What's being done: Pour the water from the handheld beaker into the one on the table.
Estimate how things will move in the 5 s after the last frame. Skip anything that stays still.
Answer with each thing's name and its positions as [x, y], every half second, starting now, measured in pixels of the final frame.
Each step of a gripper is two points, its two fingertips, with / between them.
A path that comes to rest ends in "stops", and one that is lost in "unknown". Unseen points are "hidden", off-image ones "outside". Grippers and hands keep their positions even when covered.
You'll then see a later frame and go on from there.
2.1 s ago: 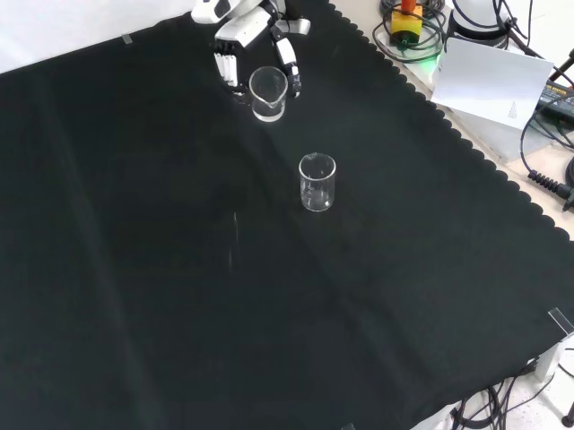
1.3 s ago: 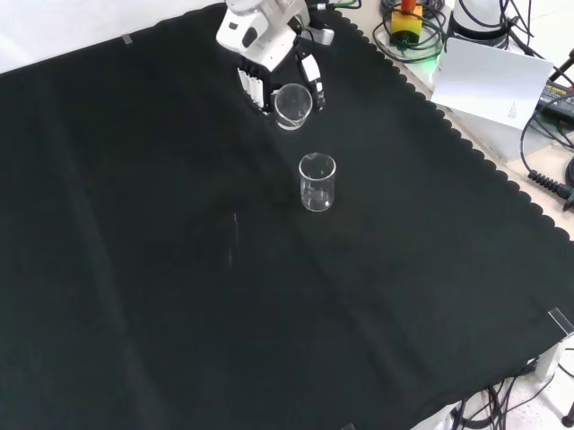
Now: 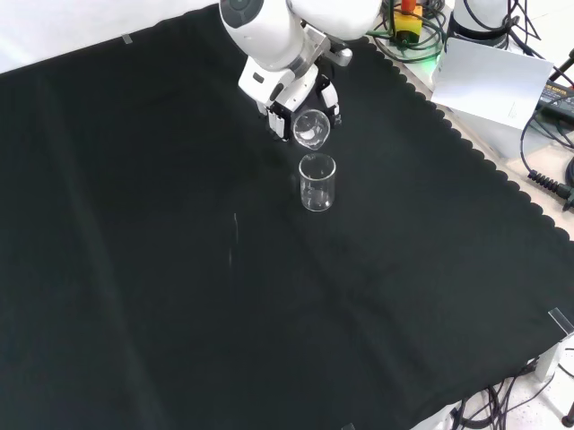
clear glass beaker with spout: [310, 127] [311, 126] [311, 128] [312, 128] [314, 129] [317, 132] [318, 132] stops
black and white robot gripper: [287, 139]/[336, 123] [288, 139]/[337, 121] [288, 142]/[336, 123] [289, 143]/[338, 124] [291, 145]/[340, 125] [292, 146]/[343, 127] [294, 147]/[344, 128] [296, 147]/[345, 128] stops

